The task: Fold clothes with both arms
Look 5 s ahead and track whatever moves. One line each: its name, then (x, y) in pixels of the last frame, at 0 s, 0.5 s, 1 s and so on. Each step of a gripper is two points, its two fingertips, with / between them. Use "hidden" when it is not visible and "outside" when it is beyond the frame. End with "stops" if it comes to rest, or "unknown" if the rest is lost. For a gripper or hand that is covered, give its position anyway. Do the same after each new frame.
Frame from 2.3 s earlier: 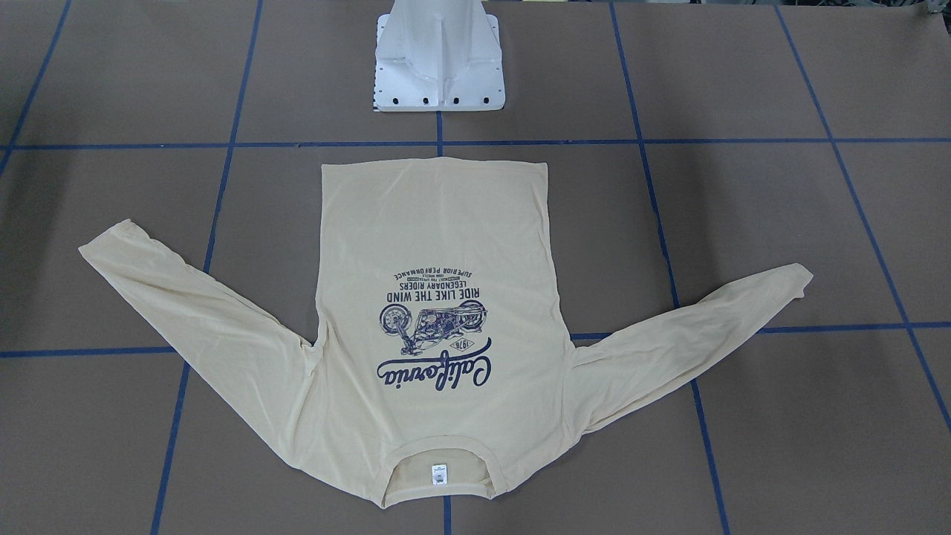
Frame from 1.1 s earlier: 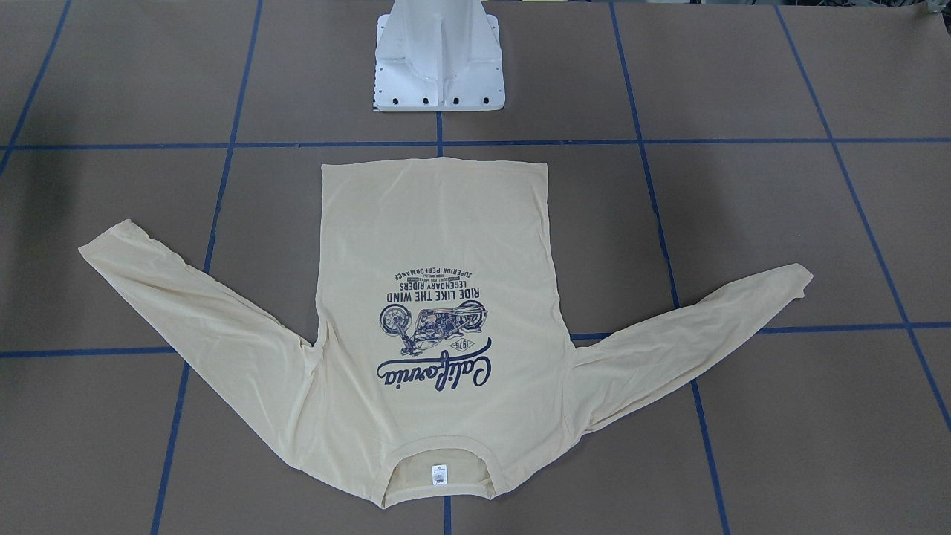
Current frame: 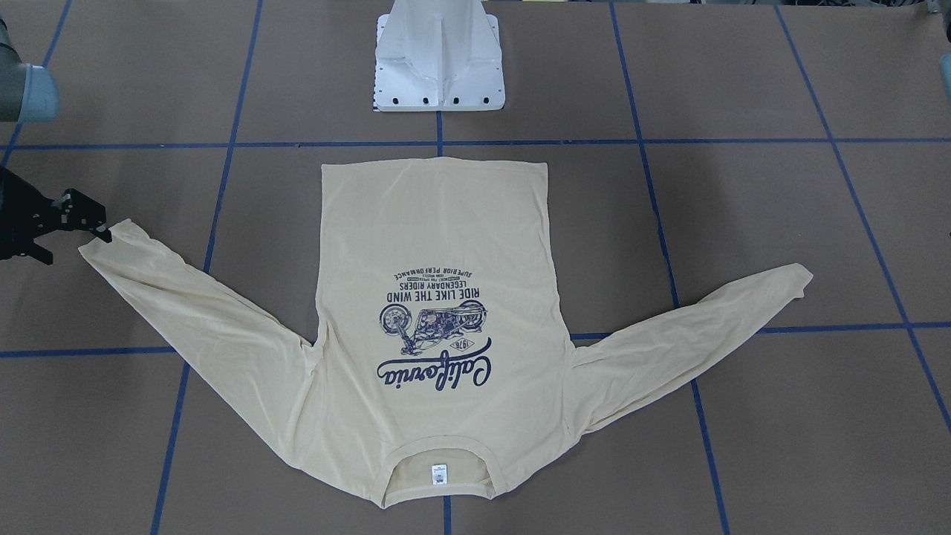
cream long-sleeve printed shirt: (434, 336) (434, 336) (434, 336) (434, 336) (434, 336) (435, 336) (436, 336) (440, 336) (448, 336) (455, 336) (460, 336)
robot's right gripper: (108, 240)/(53, 260) (113, 239)/(60, 257) (114, 239)/(62, 256) (120, 238)/(74, 253) (115, 241)/(86, 251) (110, 245)/(105, 246) (132, 232)/(130, 232) (207, 249)/(205, 250) (291, 259)/(289, 260) (413, 301)/(410, 302) (489, 326)/(486, 326)

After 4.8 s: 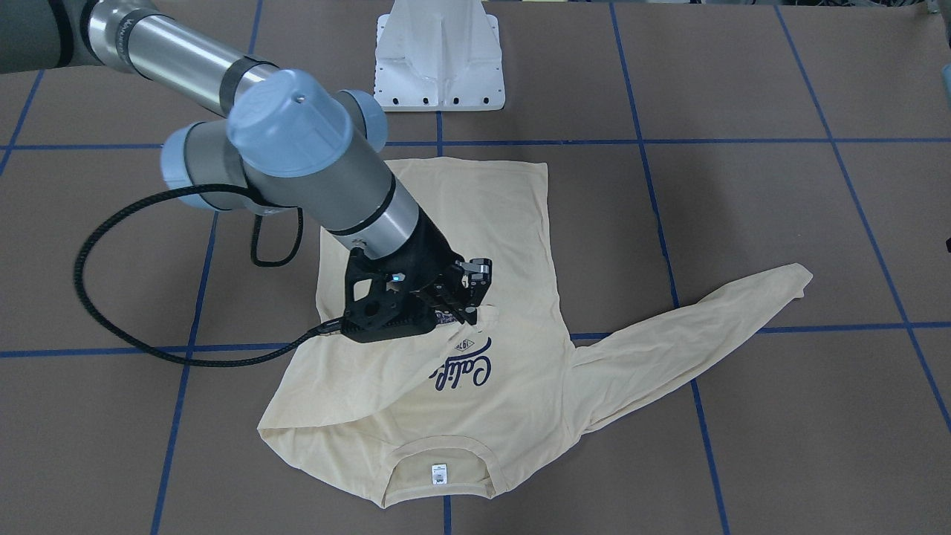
robot's left gripper: outside outside outside outside outside outside/(938, 257) (903, 266)/(853, 262) (846, 274)/(798, 276) (840, 279)/(794, 281) (813, 281)/(774, 281) (807, 280)/(768, 280)
robot's right gripper: (470, 318)/(467, 319) (498, 334)/(496, 334) (519, 332)/(516, 333) (551, 334)/(538, 336) (576, 333)/(513, 338) (504, 314)/(440, 312) (409, 289)/(343, 282) (316, 257)/(245, 255) (294, 250)/(222, 248) stops

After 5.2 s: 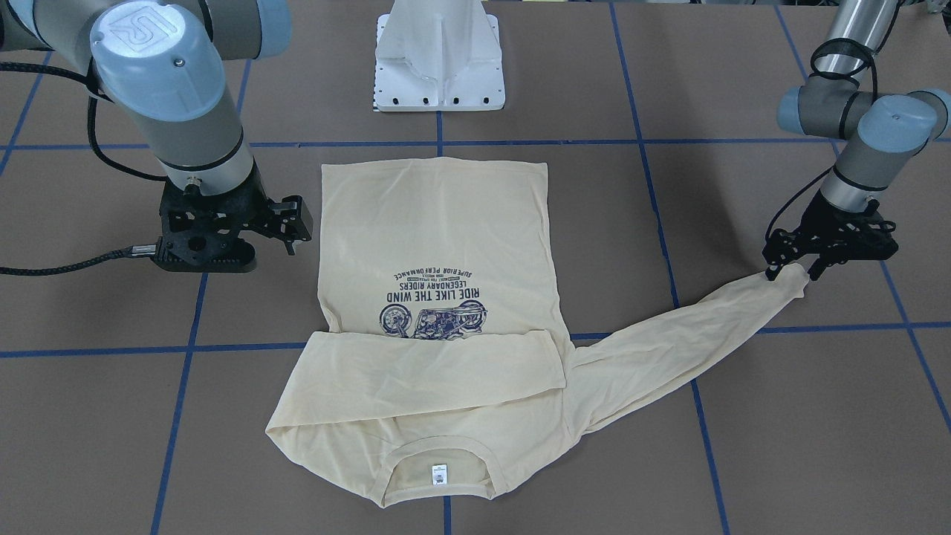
cream long-sleeve printed shirt: (461, 336) (461, 336) (461, 336) (460, 336) (460, 336) (459, 336) (452, 336) (444, 335) (436, 333) stops
robot's left gripper: (809, 279)/(769, 279) (807, 279)/(769, 278) (791, 281)/(779, 281) (776, 277)/(775, 277) (764, 288)/(762, 287) (748, 299)/(747, 299) (674, 291)/(672, 291) (500, 256)/(498, 257) (435, 300)/(432, 300) (392, 307)/(390, 307) (339, 285)/(337, 285)
robot's right gripper: (291, 249)/(219, 248) (292, 250)/(220, 249) (289, 250)/(218, 250) (285, 249)/(214, 248) (261, 224)/(190, 224) (221, 212)/(150, 215) (203, 210)/(130, 214) stops

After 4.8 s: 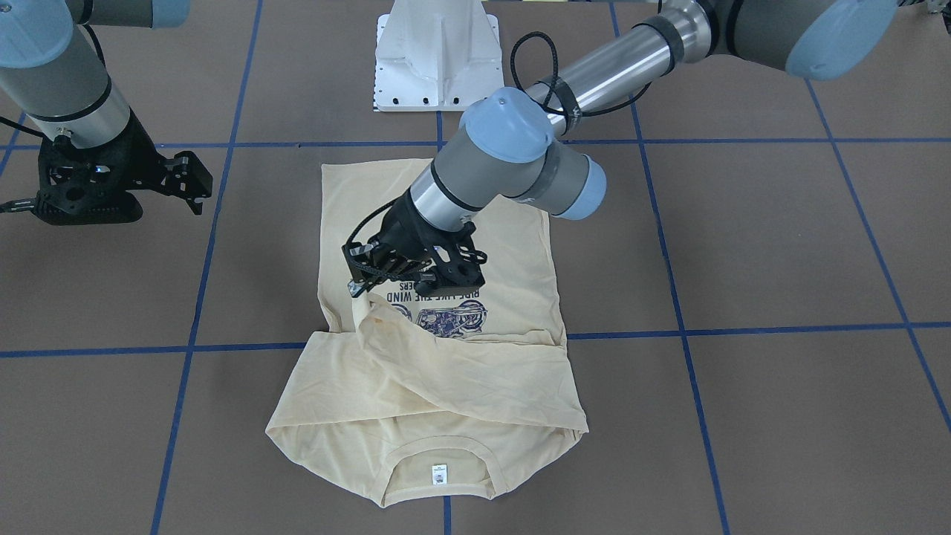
robot's left gripper: (354, 292)/(352, 292) (341, 290)/(327, 288) (364, 290)/(313, 282) (431, 268)/(385, 260) (501, 236)/(454, 230) (551, 219)/(501, 213) (565, 204)/(514, 198) stops
robot's right gripper: (198, 209)/(126, 212) (200, 209)/(129, 212) (206, 206)/(135, 210) (249, 192)/(184, 200) (304, 171)/(248, 180) (333, 160)/(283, 167) (344, 161)/(297, 167) (355, 162)/(311, 166) stops

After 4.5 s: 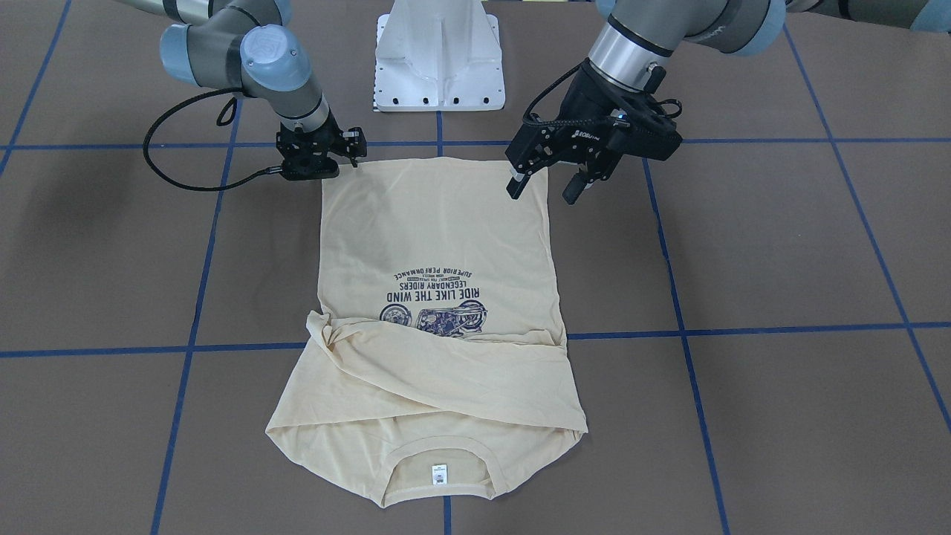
robot's left gripper: (564, 202)/(512, 196) (564, 202)/(513, 196) (564, 202)/(512, 196) (563, 202)/(510, 196) (563, 205)/(511, 199) (553, 190)/(503, 185) (553, 166)/(508, 166) (562, 159)/(521, 161) (559, 165)/(525, 168) stops
robot's right gripper: (354, 164)/(314, 167) (351, 164)/(315, 166) (342, 166)/(322, 167) (338, 168)/(322, 168) (331, 163)/(330, 163) (336, 158)/(335, 158) stops

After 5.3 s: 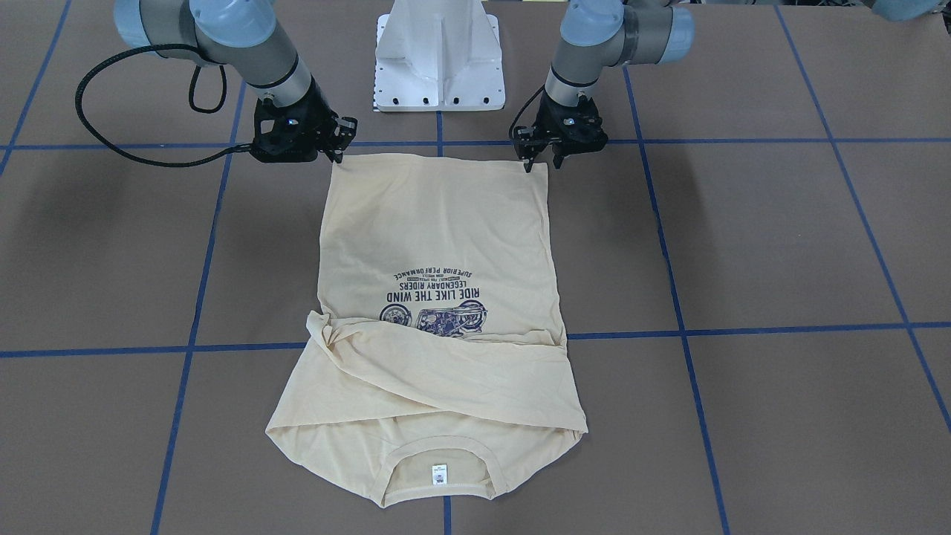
robot's left gripper: (554, 167)/(526, 171) (551, 168)/(528, 171) (549, 168)/(529, 171) (549, 168)/(529, 171) (549, 168)/(531, 171) (543, 168)/(533, 169) (536, 158)/(536, 158) (545, 161)/(535, 163) (563, 158)/(522, 164) (561, 160)/(525, 166) (545, 162)/(532, 164)

